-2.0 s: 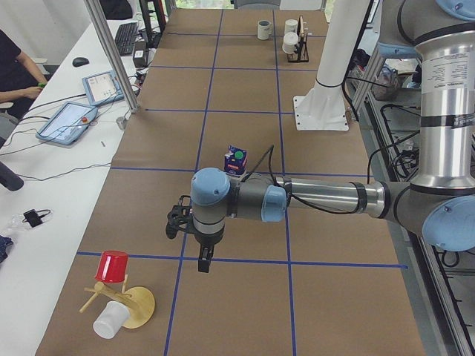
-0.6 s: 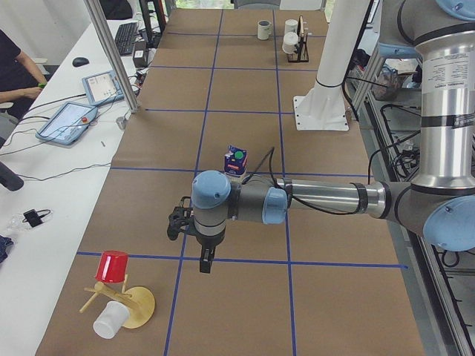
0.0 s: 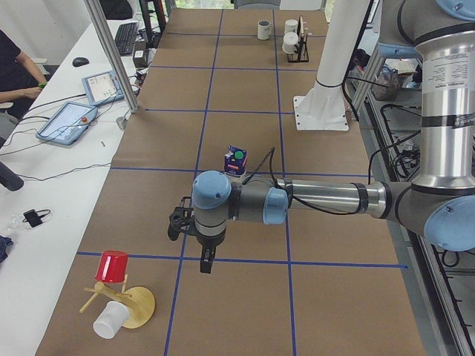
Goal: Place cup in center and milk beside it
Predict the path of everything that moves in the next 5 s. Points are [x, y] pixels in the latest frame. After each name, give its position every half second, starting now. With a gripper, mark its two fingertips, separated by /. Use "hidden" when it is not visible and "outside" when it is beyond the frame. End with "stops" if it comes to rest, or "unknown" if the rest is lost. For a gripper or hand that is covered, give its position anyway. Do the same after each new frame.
robot's right gripper: [236, 4]/outside [236, 4]/outside [235, 4]/outside [233, 3]/outside [234, 4]/outside [243, 6]/[244, 2] [261, 10]/[258, 5] [265, 16]/[262, 12] [266, 21]/[263, 18] stops

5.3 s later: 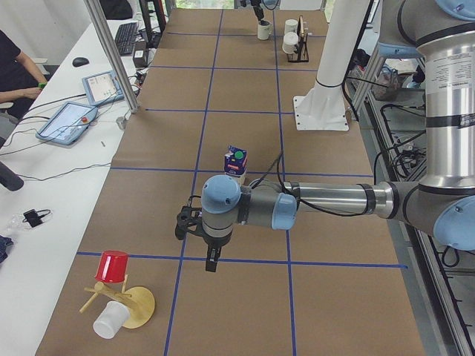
white mug: [263, 30] [259, 29] [248, 31] [220, 38] [201, 50] [200, 76] [201, 96] [206, 99] stops
robot's left gripper: [212, 266]/[218, 239] [212, 265]/[218, 238] [212, 264]/[218, 236] [212, 260]/[218, 233] [213, 258]/[219, 230] [213, 259]/[219, 231] [214, 260]/[220, 233] [215, 263]/[221, 235] [214, 262]/[220, 234] [206, 238]/[211, 210] [205, 175]/[208, 151]
robot's right gripper: [266, 25]/[263, 23] [263, 26]/[263, 26] [249, 22]/[248, 22] [219, 18]/[219, 18] [199, 45]/[199, 45] [196, 78]/[197, 78] [204, 90]/[204, 90] [208, 93]/[208, 92] [210, 92]/[212, 89] [206, 83]/[213, 76] [206, 61]/[213, 56]

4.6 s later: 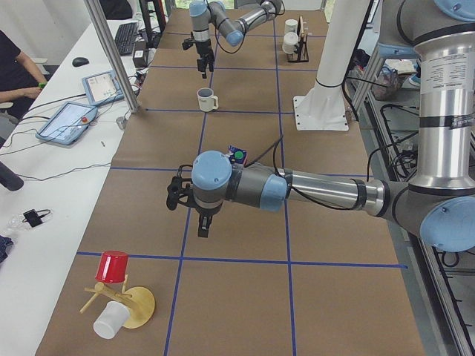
blue and white milk carton: [235, 168] [235, 168] [235, 168] [235, 168] [235, 168] [235, 168] [235, 167] [236, 163] [227, 142] [216, 118] [208, 109]
robot's left gripper: [204, 230]/[209, 203] [207, 168]/[210, 145] [223, 151]/[228, 133] [230, 157]/[237, 141] [232, 161]/[239, 146] [230, 167]/[237, 151] [233, 167]/[240, 152] [237, 164]/[240, 155] [226, 138]/[229, 129] [211, 107]/[213, 100] [204, 97]/[204, 90]
robot's right gripper: [206, 80]/[213, 74] [206, 58]/[213, 53] [209, 46]/[213, 41] [211, 45]/[215, 40] stops

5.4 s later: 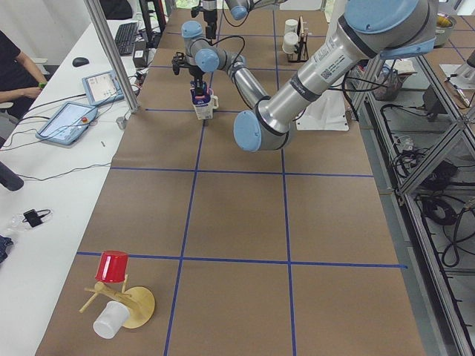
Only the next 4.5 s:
robot's left gripper: [201, 97]/[201, 90] [202, 98]/[202, 91] [204, 97]/[204, 84] [201, 94]/[201, 80] [195, 131]/[198, 115] [188, 186]/[192, 167] [185, 235]/[191, 213] [190, 257]/[194, 230] [193, 263]/[197, 235] [189, 265]/[195, 237]
robot's right gripper: [212, 47]/[216, 41] [212, 47]/[216, 41] [213, 46]/[217, 40] [213, 44]/[216, 38] [212, 40]/[216, 34] [212, 25]/[214, 18] [224, 14]/[225, 8] [227, 12]/[228, 6] stops

